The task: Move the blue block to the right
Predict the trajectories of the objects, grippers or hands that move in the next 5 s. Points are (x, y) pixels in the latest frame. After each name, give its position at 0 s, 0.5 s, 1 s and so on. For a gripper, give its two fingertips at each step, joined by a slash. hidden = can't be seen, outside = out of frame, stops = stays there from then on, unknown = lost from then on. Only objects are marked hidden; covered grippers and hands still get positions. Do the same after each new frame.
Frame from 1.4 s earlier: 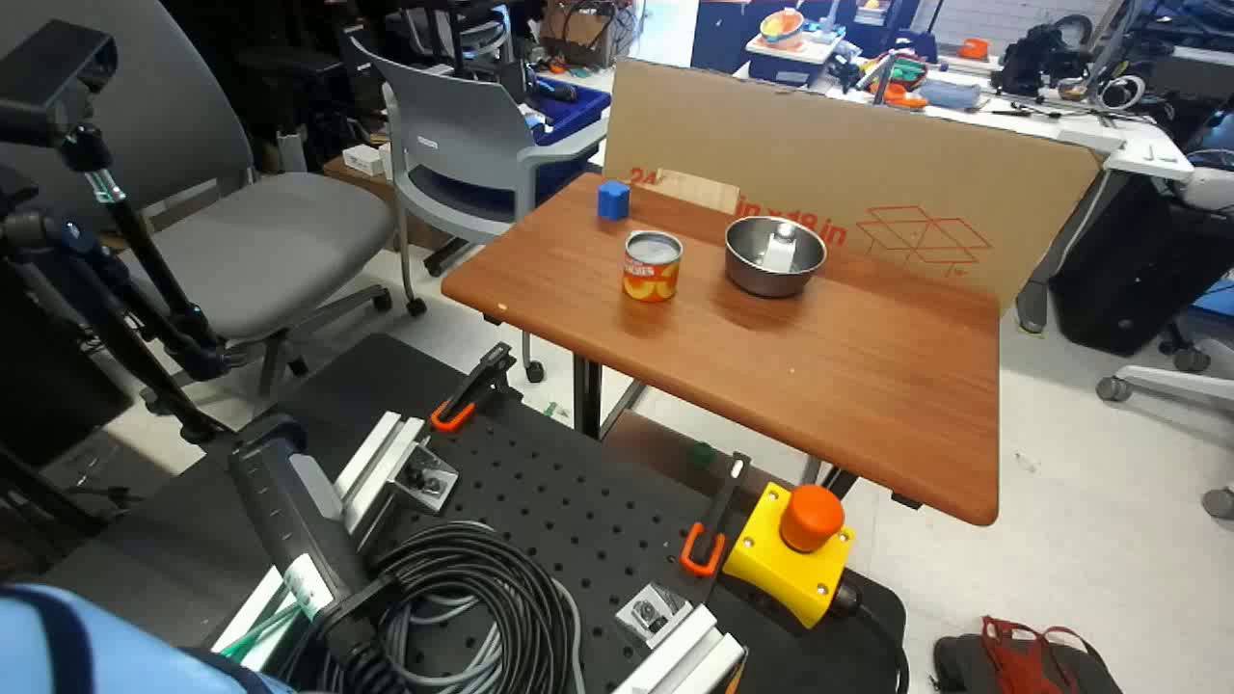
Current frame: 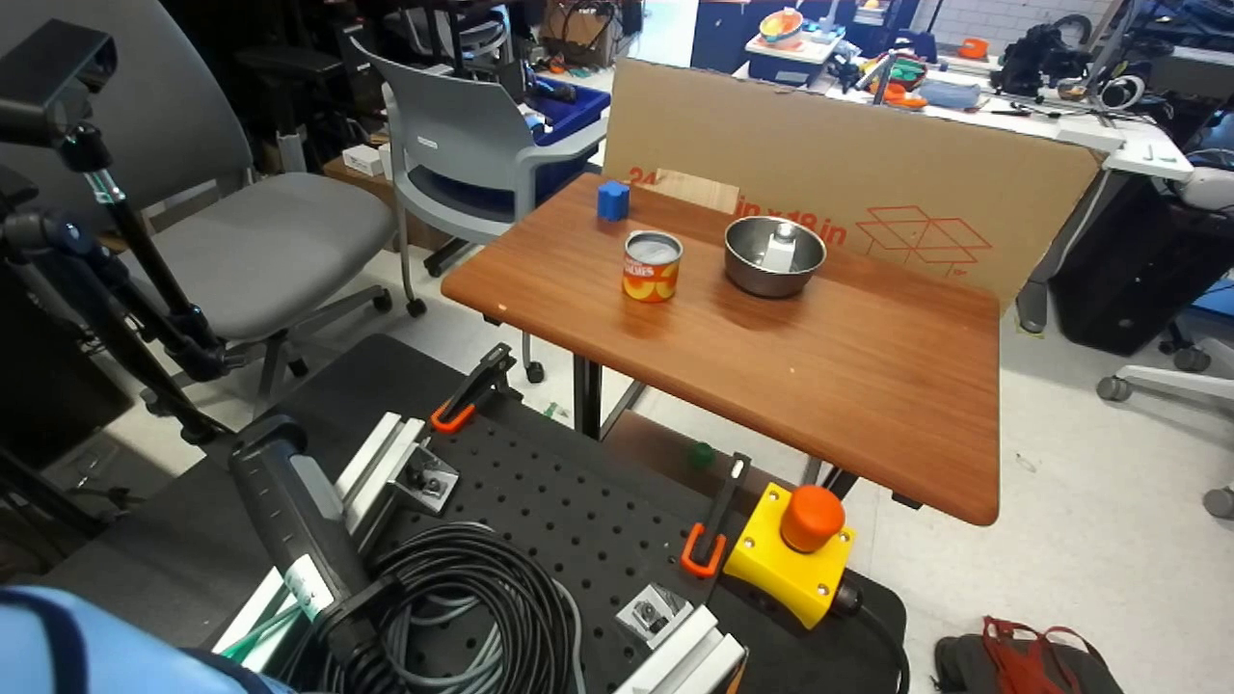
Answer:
blue block: (613, 200) (613, 200) (613, 200) (613, 200) (613, 200) (615, 199) (611, 183) (696, 157) (784, 169) (851, 241) (866, 275)
gripper: (630, 31)/(542, 24) (657, 118)/(588, 102) (648, 153)/(590, 138) (645, 179)/(592, 166) (642, 200)/(591, 189) (632, 208)/(599, 202) (619, 187)/(597, 184) (676, 135)/(652, 133) (805, 168)/(777, 165) (863, 247)/(835, 241) (881, 281)/(855, 273)

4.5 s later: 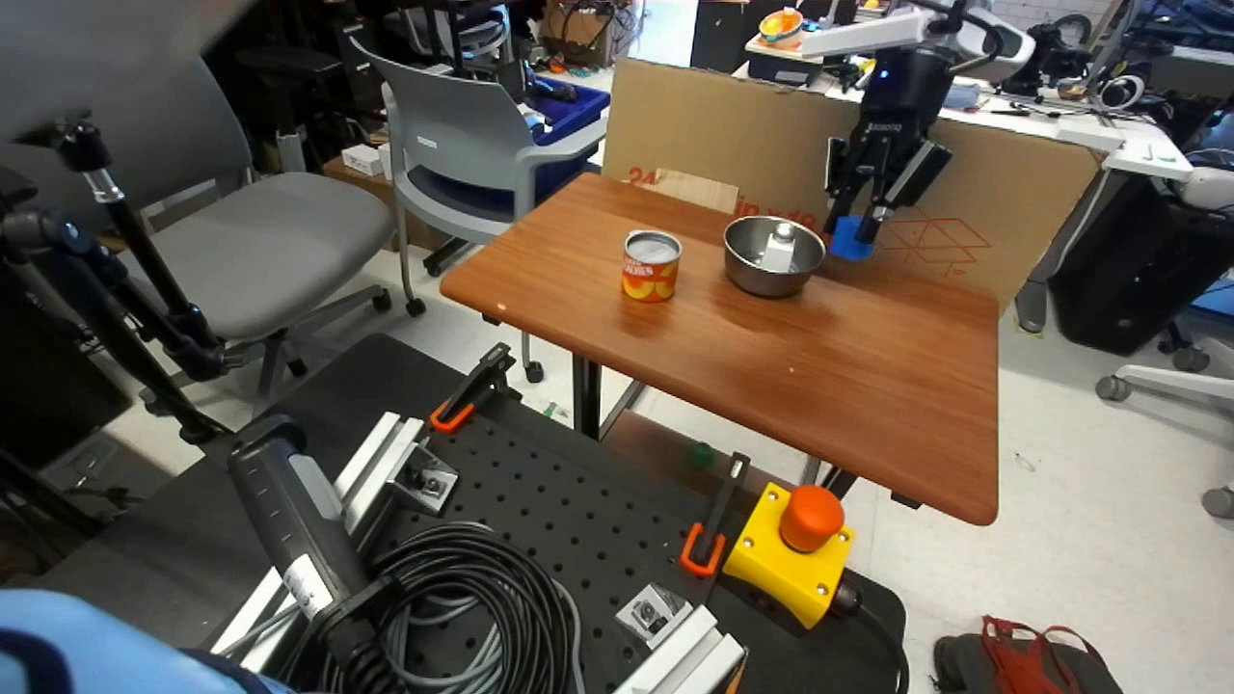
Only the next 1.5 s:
blue block: (850, 239) (865, 272) (875, 294) (879, 301)
gripper: (861, 243)/(833, 237) (882, 279)/(855, 270) (878, 302)/(852, 293) (915, 271)/(862, 256)

